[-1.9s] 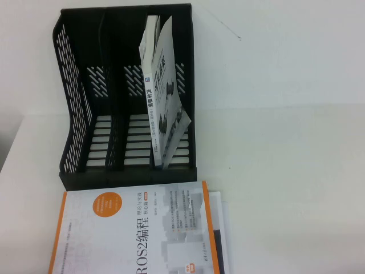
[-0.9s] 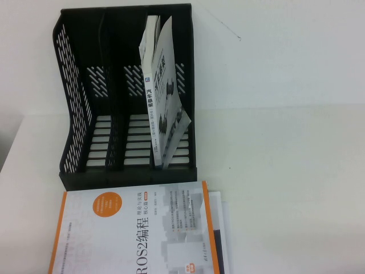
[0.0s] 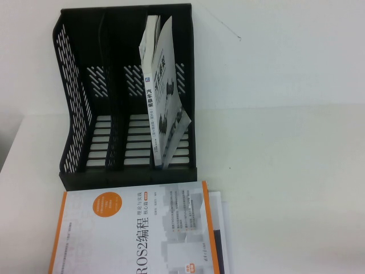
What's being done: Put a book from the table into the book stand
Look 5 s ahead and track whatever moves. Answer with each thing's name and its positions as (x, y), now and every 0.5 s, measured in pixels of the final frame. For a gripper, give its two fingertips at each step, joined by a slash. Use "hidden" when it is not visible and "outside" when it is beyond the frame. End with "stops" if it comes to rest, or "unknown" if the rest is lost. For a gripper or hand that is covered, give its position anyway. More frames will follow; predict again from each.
white and orange ROS2 book: (135, 239) (135, 239) (135, 239) (135, 239) (135, 239) (135, 239) (135, 239) (135, 239) (135, 239) (127, 238) (105, 237)
robot's left gripper: outside outside outside outside outside outside outside outside (7, 245)/(7, 245) (6, 239)/(6, 239) outside
robot's right gripper: outside outside outside outside outside (340, 200)/(340, 200) (260, 227)/(260, 227) (235, 243)/(236, 243) (223, 244)/(224, 244) (210, 236)/(210, 235) (189, 238)/(189, 238)

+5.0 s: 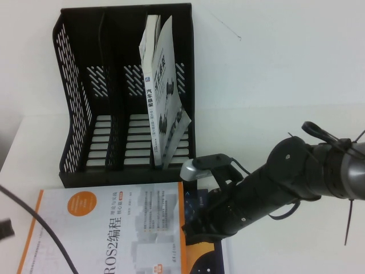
white and orange ROS2 book: (105, 237) (101, 237) (101, 237) (101, 237) (101, 237) (101, 237) (98, 236) (95, 236) (92, 235) (75, 220) (47, 189)
robot's left gripper: outside outside outside (17, 188)/(22, 182) (20, 207)/(34, 191) (14, 210)/(26, 191) (22, 209)/(31, 190) (30, 211)/(41, 193) (43, 212)/(51, 202) (20, 181)/(26, 175) outside
robot's right gripper: (189, 238)/(189, 238) (185, 236)/(185, 236) (191, 223)/(191, 223) (173, 215)/(173, 215) (176, 224)/(176, 224) (197, 236)/(197, 236) (184, 241)/(184, 241) (176, 236)/(177, 236) (174, 238)/(174, 238) (208, 220)/(208, 220) (221, 215)/(221, 215)

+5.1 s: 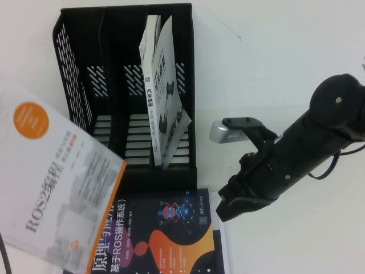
white and orange ROS2 book: (42, 182) (55, 105) (62, 52) (58, 38) (83, 61) (107, 83) (114, 86) (131, 89) stops
robot's left gripper: outside outside outside outside outside outside (95, 8)/(102, 3) (99, 8)/outside outside outside outside
robot's right gripper: (221, 214)/(222, 214) (230, 205)/(230, 205) (249, 203)/(249, 203) (248, 199)/(248, 199) (248, 199)/(248, 199) (247, 195)/(247, 195) (246, 193)/(246, 193) (246, 193)/(246, 192) (290, 177)/(290, 177) outside outside

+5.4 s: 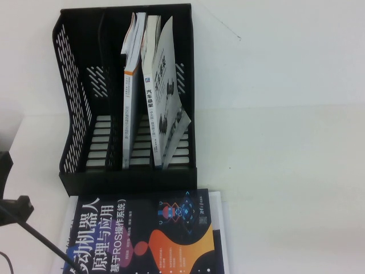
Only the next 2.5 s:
robot's left gripper: (2, 138)/(3, 138) (2, 139)/(3, 139) outside outside outside outside

